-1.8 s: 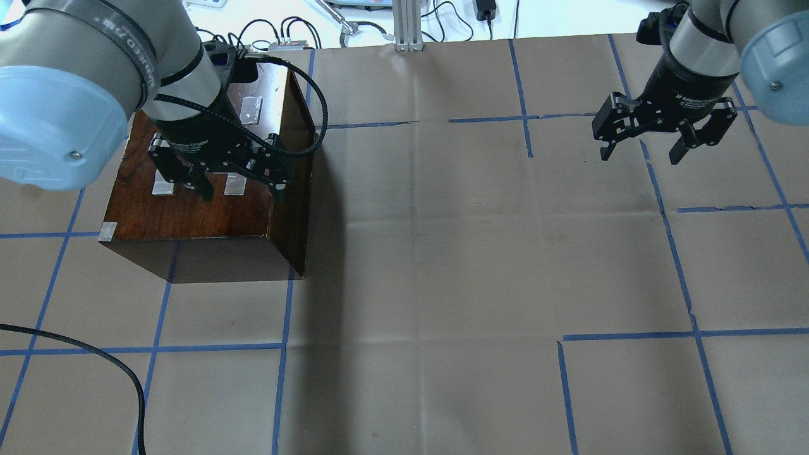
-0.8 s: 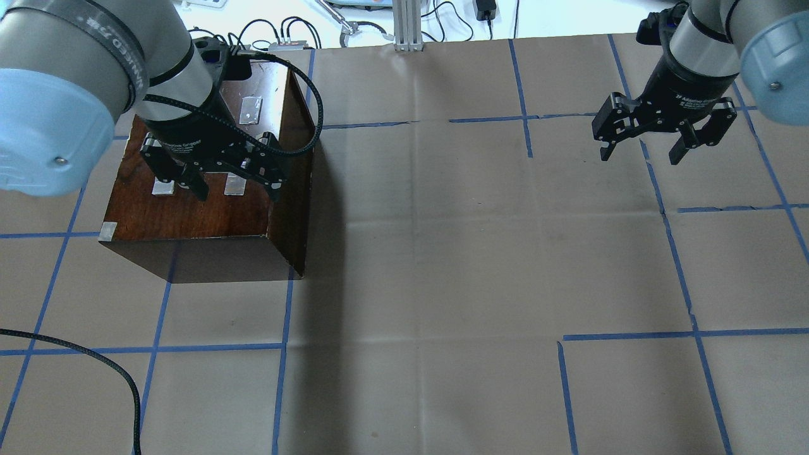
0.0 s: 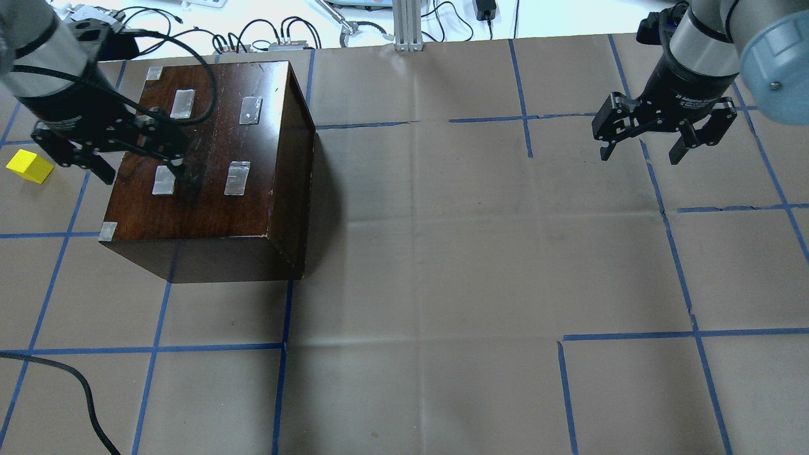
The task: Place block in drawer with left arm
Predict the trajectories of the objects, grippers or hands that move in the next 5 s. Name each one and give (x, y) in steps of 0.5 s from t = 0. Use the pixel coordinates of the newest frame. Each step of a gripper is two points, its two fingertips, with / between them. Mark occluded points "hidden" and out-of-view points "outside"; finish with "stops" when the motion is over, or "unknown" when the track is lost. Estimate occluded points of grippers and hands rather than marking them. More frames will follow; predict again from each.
robot's left gripper: (113, 179)/(178, 174) (24, 164)/(85, 156) (8, 162)/(61, 154) (33, 171)/(79, 161) (56, 171)/(98, 162) (78, 165)/(116, 154) (93, 173)/(129, 161) stops

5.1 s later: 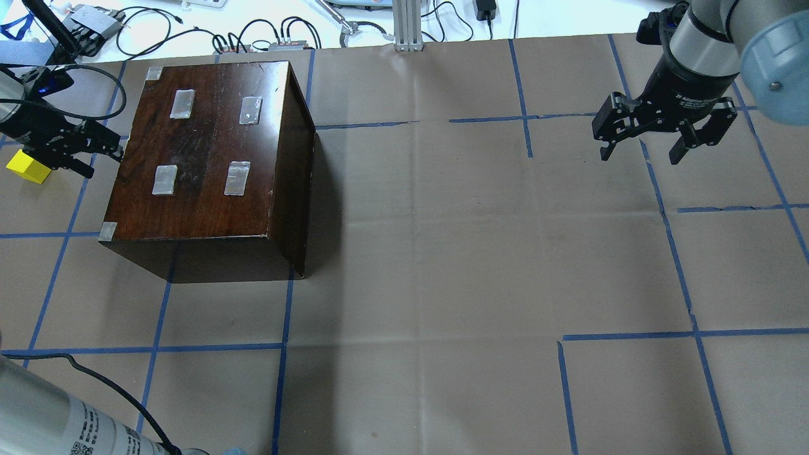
light wooden drawer: hidden (176, 169) (161, 170) (143, 172) (126, 173) (118, 174) (112, 174) stops
robot's left gripper: (94, 175)/(129, 164) (92, 177)/(128, 167) (75, 179)/(113, 171) (51, 182)/(92, 175) (29, 187)/(72, 181) (16, 192)/(59, 186) (11, 194)/(55, 187) outside/(37, 176) outside/(20, 149) outside/(31, 142) (12, 147)/(41, 156)

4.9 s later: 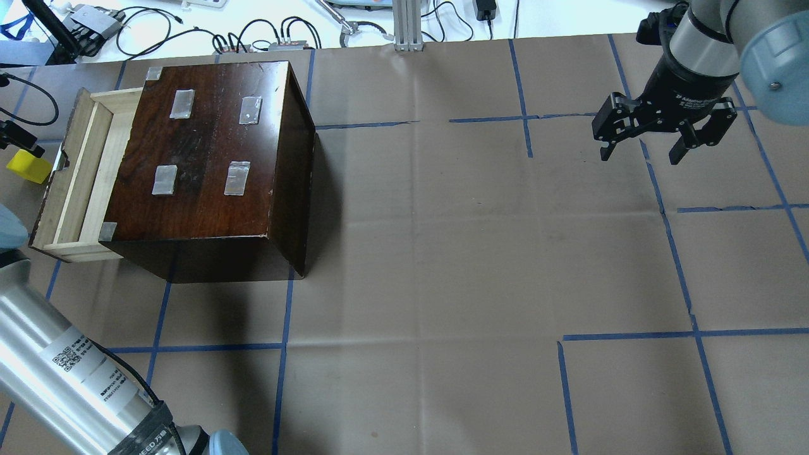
yellow block: (30, 166) (30, 166) (30, 165) (15, 152) (6, 141) (39, 152) (72, 162) (89, 170) (99, 175) stops
robot's left gripper: (7, 146)/(39, 153) (16, 154)/(42, 166) (22, 162)/(45, 170) (5, 149)/(23, 154) outside outside/(15, 122) (64, 159)/(89, 157) (87, 174)/(110, 172) (94, 172)/(118, 170) (86, 167)/(119, 165) (57, 140)/(99, 137)

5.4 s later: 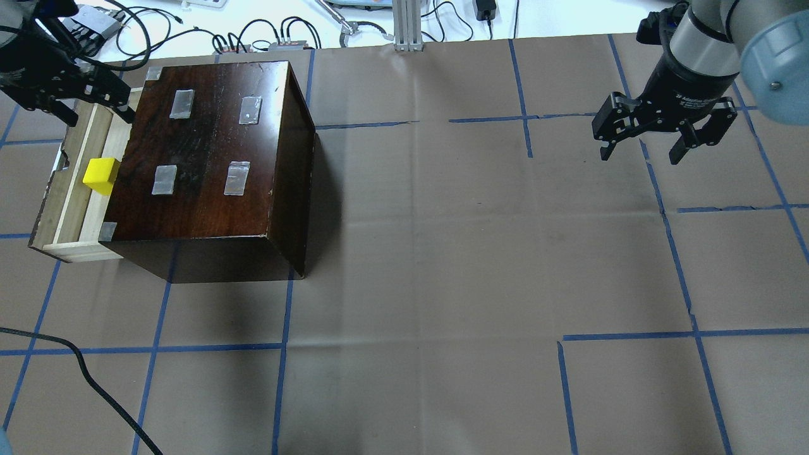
robot's left gripper: (79, 122)/(132, 119) (149, 127)/(207, 128) (197, 148)/(256, 151) (198, 152)/(257, 156) (186, 146)/(245, 149) stops

